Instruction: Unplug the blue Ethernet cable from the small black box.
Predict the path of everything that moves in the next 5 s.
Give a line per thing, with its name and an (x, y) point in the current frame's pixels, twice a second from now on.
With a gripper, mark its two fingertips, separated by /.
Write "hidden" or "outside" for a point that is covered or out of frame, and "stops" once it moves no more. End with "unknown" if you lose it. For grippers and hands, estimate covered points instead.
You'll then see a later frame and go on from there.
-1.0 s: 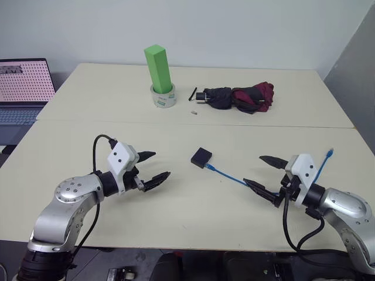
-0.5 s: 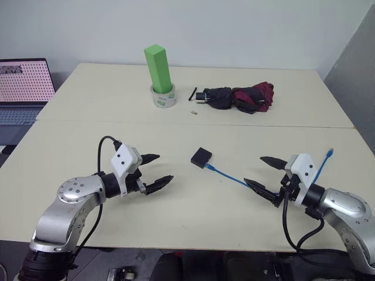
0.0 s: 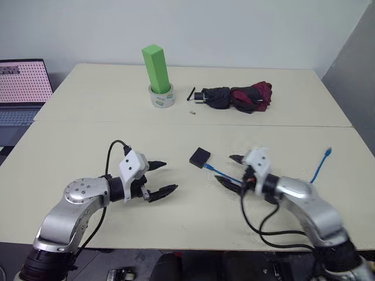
small black box: (201, 157) (201, 157) (198, 155) (190, 159) (184, 162) (184, 164) (185, 166) (188, 168) (189, 170) (191, 172) (192, 174)
blue Ethernet cable: (275, 188) (275, 188) (275, 184) (272, 180) (268, 176) (267, 176) (268, 177) (269, 180) (270, 184) (271, 186) (271, 187)
left gripper: (166, 164)/(178, 186) (169, 167)/(179, 190) (173, 161)/(183, 178) (179, 157)/(187, 167) (185, 157)/(188, 163) (186, 159)/(188, 164) (188, 162)/(189, 167) (191, 165)/(191, 169) (193, 167)/(193, 172) (194, 169)/(194, 174) (196, 171)/(196, 176)
right gripper: (229, 156)/(214, 176) (210, 162)/(202, 174) (209, 158)/(206, 165) (204, 159)/(205, 164) (199, 160)/(200, 165) (199, 160)/(200, 170) (204, 165)/(206, 178) (204, 169)/(204, 179) (203, 173)/(202, 179) (203, 174)/(203, 183) (203, 175)/(203, 185)

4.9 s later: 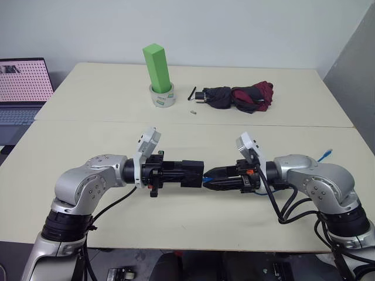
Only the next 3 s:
small black box: (192, 174) (193, 173) (193, 176) (181, 175) (167, 153) (154, 139) (152, 145)
blue Ethernet cable: (271, 187) (271, 187) (271, 188) (285, 190) (292, 186) (296, 183) (296, 183)
left gripper: (196, 171)/(196, 176) (196, 170)/(196, 175) (196, 173)/(196, 177) (185, 172)/(184, 177) (170, 149)/(172, 155) (156, 135)/(162, 141) (151, 139)/(163, 147)
right gripper: (203, 174)/(203, 185) (204, 175)/(203, 185) (204, 180)/(203, 186) (220, 174)/(219, 180) (222, 157)/(216, 172) (217, 145)/(208, 167) (214, 146)/(206, 168)

